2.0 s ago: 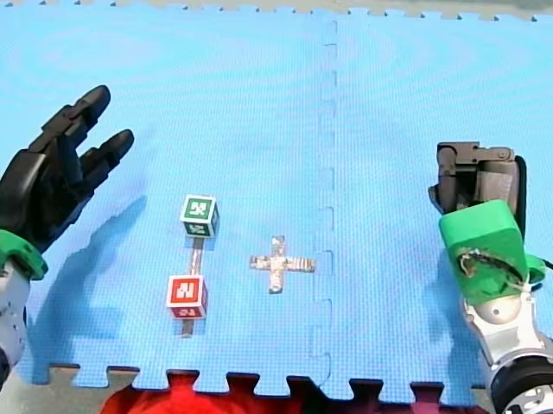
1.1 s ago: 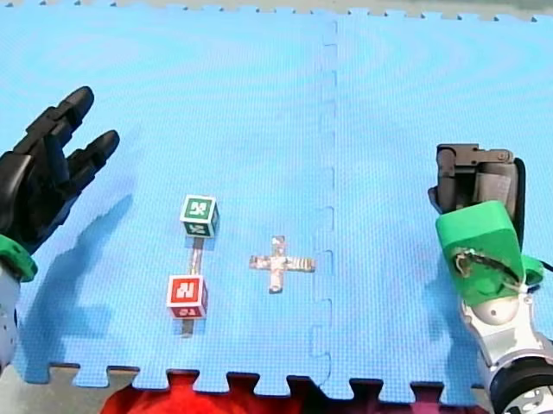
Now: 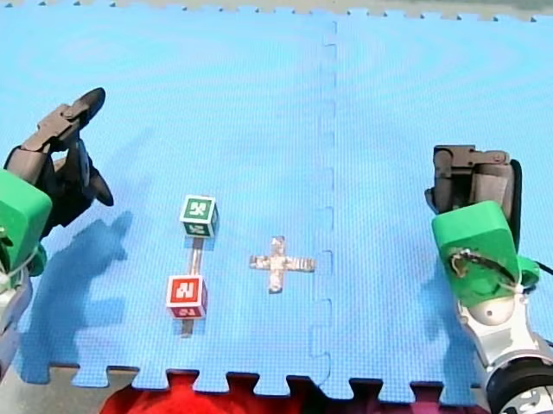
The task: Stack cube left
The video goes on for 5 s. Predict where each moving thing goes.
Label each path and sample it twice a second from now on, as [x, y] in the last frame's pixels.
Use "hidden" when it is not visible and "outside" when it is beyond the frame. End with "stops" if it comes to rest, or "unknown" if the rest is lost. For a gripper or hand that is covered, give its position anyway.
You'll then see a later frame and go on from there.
robot's left hand: [96, 173] [95, 188] [105, 216] [104, 222] [108, 239] [89, 286] [87, 293] [117, 304] [132, 316] [124, 321] [124, 324]
robot's right hand: [418, 178] [418, 178] [419, 177] [418, 177] [417, 177] [419, 178] [420, 174] [420, 171] [420, 165] [422, 162] [423, 161]

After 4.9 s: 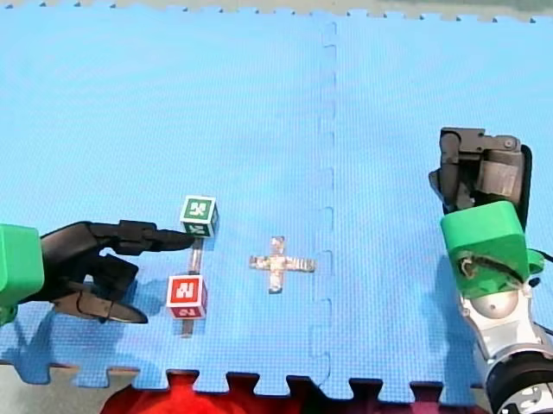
red cube: [188, 297] [188, 297] [190, 297] [191, 297] [193, 299] [193, 300] [191, 306] [192, 308] [193, 306] [218, 296] [241, 272]
robot's left hand: [124, 322] [135, 320] [146, 320] [155, 330] [160, 343] [166, 345] [168, 341] [170, 339] [174, 336] [195, 317] [214, 297]
robot's right hand: [423, 161] [424, 160] [427, 160] [427, 159] [427, 154] [428, 151] [425, 148] [428, 147] [427, 149] [419, 153] [416, 159]

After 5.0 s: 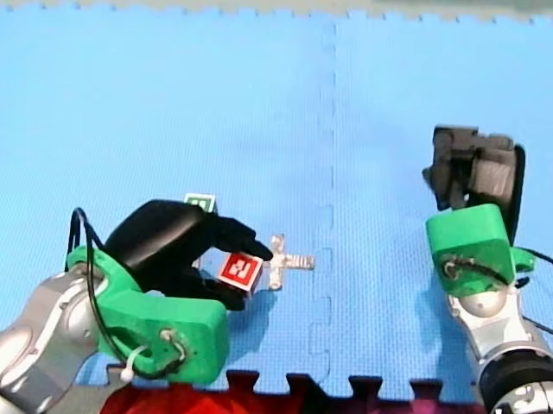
red cube: [240, 273] [245, 255] [245, 241] [253, 241] [261, 241] [267, 239] [270, 239] [267, 247] [264, 254] stops
green cube: [200, 215] [202, 205] [205, 199] [207, 195] [209, 190] [210, 189] [210, 189] hidden [210, 189] stops
robot's left hand: [212, 299] [223, 287] [225, 262] [228, 256] [241, 258] [250, 258] [253, 258] [250, 262] [266, 258] [259, 271] [202, 233]
robot's right hand: [416, 159] [413, 161] [403, 155] [404, 153] [405, 152] [408, 149] [410, 145] [409, 138] [406, 136] [401, 135] [402, 139]

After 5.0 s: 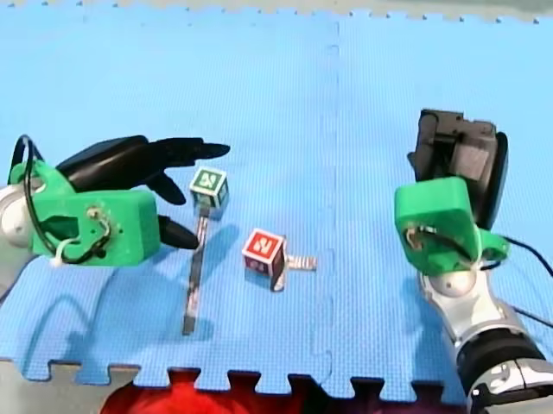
robot's left hand: [198, 224] [160, 204] [151, 200] [153, 207] [159, 204] [163, 197] [160, 203] [157, 204] [160, 199] [170, 203] [184, 222]
robot's right hand: [402, 140] [406, 149] [405, 152] [404, 152] [417, 153] [420, 159] [422, 159] [421, 157] [420, 160] [420, 166] [429, 171]

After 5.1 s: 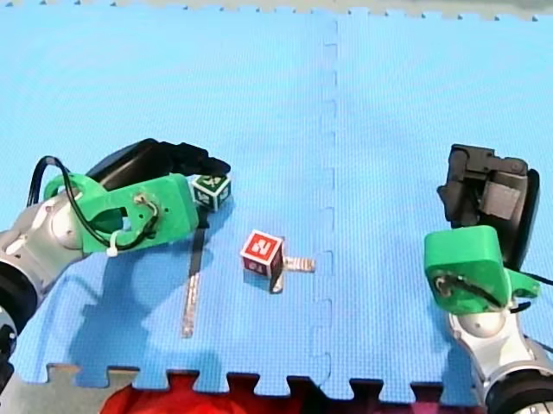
green cube: [212, 190] [211, 187] [210, 187] [209, 188] [216, 212] [210, 233] [201, 254] stops
robot's left hand: [187, 224] [190, 224] [192, 226] [186, 230] [174, 238] [145, 253] [116, 245] [147, 234] [165, 257] [175, 266] [170, 273]
robot's right hand: [431, 173] [433, 180] [435, 186] [433, 187] [430, 188] [426, 187] [431, 174] [430, 179] [431, 181] [436, 182] [436, 179]

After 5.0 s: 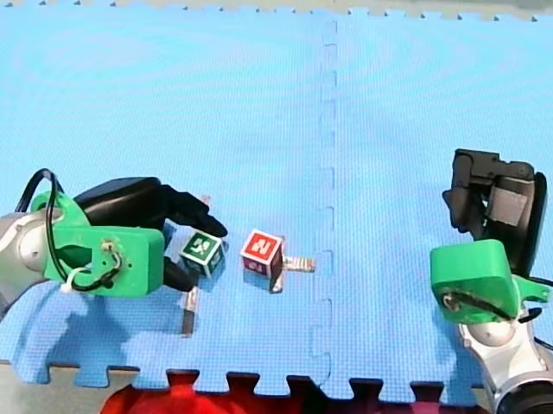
green cube: [202, 254] [203, 257] [210, 248] [210, 236] [208, 222] [210, 192] [216, 201] [231, 204] [240, 209] [246, 216] [257, 232]
robot's left hand: [170, 273] [178, 270] [174, 253] [175, 240] [168, 221] [169, 195] [174, 204] [191, 205] [200, 212] [211, 219] [220, 232]

